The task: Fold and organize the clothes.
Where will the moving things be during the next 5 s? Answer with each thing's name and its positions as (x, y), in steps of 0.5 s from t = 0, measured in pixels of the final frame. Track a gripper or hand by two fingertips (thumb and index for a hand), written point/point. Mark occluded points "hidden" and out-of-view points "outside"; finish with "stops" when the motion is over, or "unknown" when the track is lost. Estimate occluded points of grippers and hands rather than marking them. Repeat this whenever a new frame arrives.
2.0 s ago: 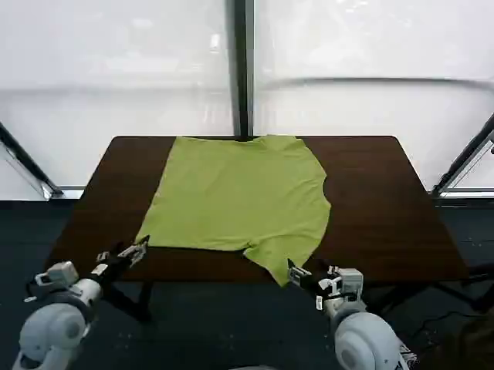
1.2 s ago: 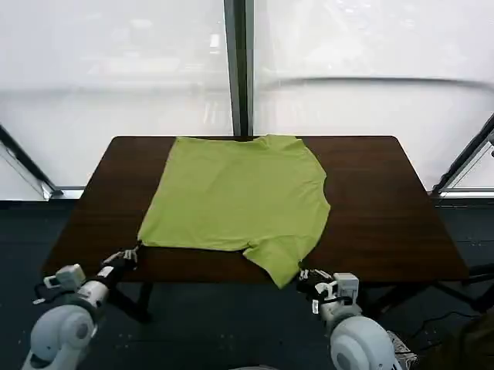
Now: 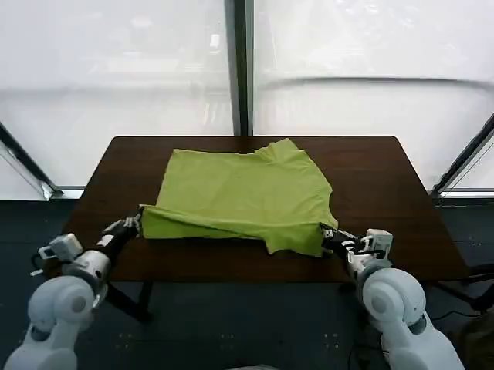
lime green t-shirt: (246, 197) (246, 193) (244, 190) (245, 190) (245, 190) (245, 190) (245, 190) (244, 195) (238, 207) (233, 218) (231, 221)
left gripper: (144, 207)/(140, 207) (155, 196)/(152, 195) (153, 189)/(150, 188) (153, 182)/(146, 182) (164, 189)/(139, 192) (170, 214)/(144, 217) (169, 220)/(145, 224) (151, 227)/(143, 227) (135, 242)/(132, 241) (127, 253)/(113, 253) (137, 231)/(109, 231)
right gripper: (320, 224)/(323, 224) (317, 202)/(320, 202) (309, 187)/(312, 187) (305, 185)/(314, 185) (309, 202)/(336, 200) (315, 220)/(343, 215) (316, 227)/(342, 222) (330, 232)/(339, 230) (335, 248)/(337, 247) (330, 253)/(342, 246) (319, 220)/(345, 208)

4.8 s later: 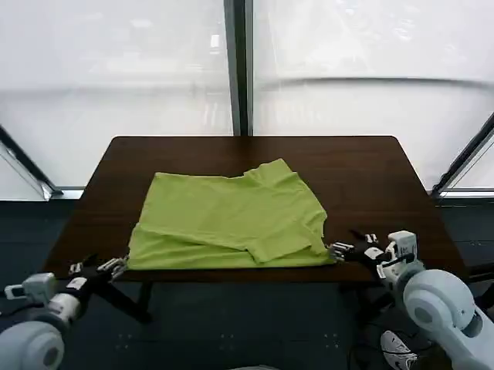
lime green t-shirt: (231, 221) (231, 221) (231, 221) (231, 221) (231, 224) (231, 227) stops
left gripper: (129, 254)/(97, 254) (148, 196)/(126, 198) (163, 171)/(149, 172) (163, 172)/(158, 173) (151, 177)/(148, 177) (136, 182)/(133, 182) (124, 202)/(121, 202) (155, 200)/(134, 203) (164, 198)/(148, 199) (166, 195)/(158, 195) (155, 187)/(152, 187)
right gripper: (323, 245)/(350, 230) (312, 182)/(337, 176) (289, 173)/(305, 168) (283, 175)/(288, 173) (294, 178)/(296, 177) (308, 181)/(310, 180) (313, 202)/(316, 201) (309, 203)/(312, 202) (309, 202)/(312, 201) (309, 200)/(312, 199) (312, 190)/(315, 189)
human hand: outside (491, 101)/(479, 107) (472, 100)/(461, 110) (467, 102)/(456, 113) (477, 107)/(469, 116) (491, 113)/(486, 118) (492, 121)/(488, 125) (492, 119)/(481, 124) (492, 119)/(482, 125) (492, 118)/(483, 123) (492, 116)/(485, 120)

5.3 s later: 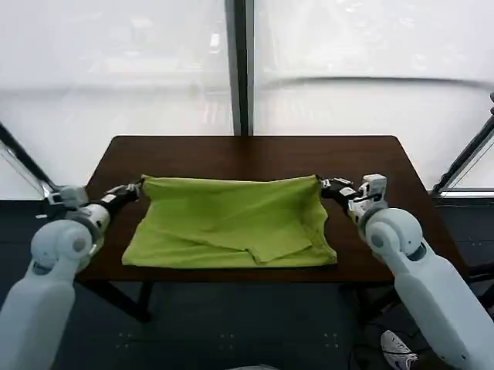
lime green t-shirt: (232, 224) (231, 230) (229, 235) (229, 238) (229, 240) (229, 240) (229, 240) (229, 240) (227, 237) (225, 232) (225, 230)
left gripper: (145, 179)/(142, 178) (136, 192)/(133, 191) (126, 205)/(123, 205) (125, 225)/(119, 225) (128, 239)/(115, 240) (136, 221)/(111, 226) (152, 207)/(127, 213) (147, 210)/(134, 212) (139, 210)/(136, 209) (135, 205)/(131, 204) (135, 205)/(129, 206)
right gripper: (316, 177)/(318, 176) (312, 192)/(315, 191) (309, 207)/(312, 206) (308, 217)/(315, 214) (309, 219)/(323, 214) (307, 199)/(333, 195) (301, 205)/(326, 202) (306, 205)/(318, 204) (314, 204)/(317, 203) (317, 198)/(322, 197) (317, 193)/(329, 190)
human hand: outside outside outside outside outside (492, 127)/(487, 131) (492, 126)/(483, 131) (492, 128)/(481, 133) (491, 127)/(479, 133) (490, 125)/(475, 131) (487, 125)/(473, 131)

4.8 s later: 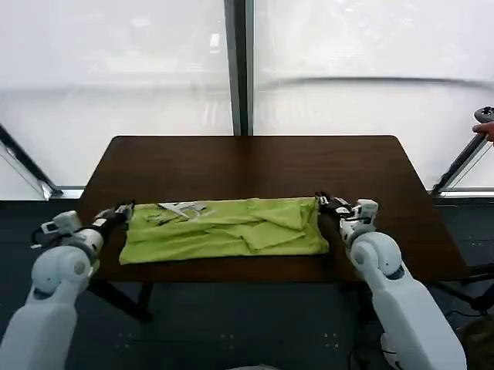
lime green t-shirt: (225, 230) (225, 230) (225, 230) (225, 230) (225, 230) (222, 230) (178, 227) (164, 225) (185, 226) (195, 226) (195, 227)
left gripper: (135, 201)/(130, 201) (134, 212)/(128, 214) (133, 222)/(127, 227) (146, 227)/(136, 232) (150, 228)/(138, 234) (143, 233)/(139, 236) (96, 216)/(93, 219) (105, 199)/(103, 201) (170, 200)/(167, 202) (211, 207)/(209, 209) (220, 219)/(218, 222)
right gripper: (315, 193)/(322, 192) (321, 192)/(339, 186) (327, 191)/(356, 180) (330, 192)/(359, 182) (329, 191)/(359, 181) (328, 187)/(359, 179) (329, 178)/(360, 172) (333, 178)/(364, 172) (355, 193)/(387, 191) (361, 205)/(394, 203) (360, 207)/(394, 205)
human hand: (489, 123)/(473, 129) (485, 128)/(473, 134) (481, 132)/(472, 140) (484, 136)/(477, 143) (484, 137)/(477, 148) (487, 132)/(480, 143) (490, 116)/(480, 124) outside outside outside outside

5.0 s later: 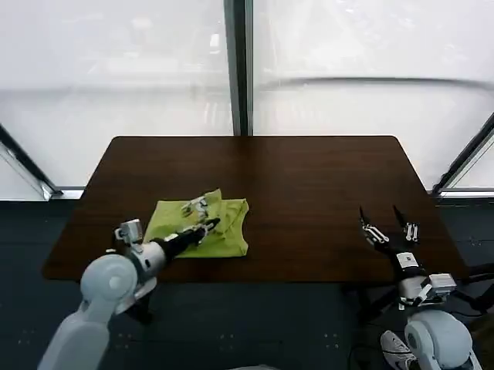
left gripper: (220, 219)/(218, 222) (233, 213)/(217, 218) (204, 202)/(181, 205) (174, 199)/(149, 202) (165, 204)/(139, 207) (164, 209)/(137, 212) (163, 213)/(134, 217) (161, 216)/(132, 220) (159, 218)/(130, 222) (157, 220)/(128, 224) (160, 217)/(132, 220)
right gripper: (360, 207)/(394, 205) (344, 202)/(376, 198) (293, 210)/(320, 197) (244, 220)/(269, 202) (227, 225)/(252, 205) (230, 225)/(257, 205) (234, 226)/(262, 205) (236, 230)/(259, 213) (238, 237)/(252, 227) (239, 243)/(244, 241) (245, 242)/(255, 235)

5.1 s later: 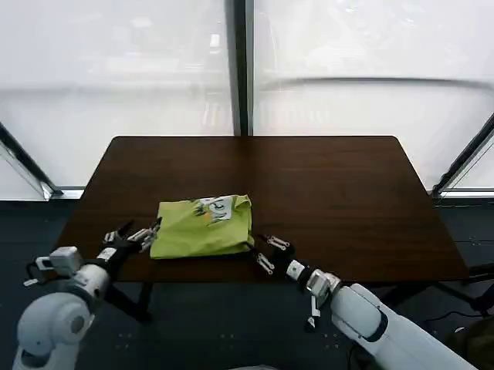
lime green t-shirt: (203, 227) (203, 227) (203, 227) (203, 227) (203, 227) (203, 227) (201, 227) (189, 226) (163, 222) (137, 217) (166, 223)
left gripper: (161, 217)/(134, 220) (168, 213)/(140, 216) (166, 213)/(140, 217) (167, 213)/(141, 221) (174, 214)/(149, 223) (170, 218)/(150, 225) (161, 219)/(157, 222) (154, 213)/(151, 215) (163, 204)/(159, 206) (171, 194)/(168, 196) (218, 192)/(191, 192)
right gripper: (245, 243)/(257, 234) (279, 232)/(303, 208) (303, 221)/(331, 208) (313, 217)/(345, 204) (314, 214)/(346, 201) (313, 213)/(345, 201) (313, 214)/(344, 201) (312, 213)/(345, 202) (312, 213)/(344, 204) (311, 213)/(343, 205) (287, 215)/(316, 208)

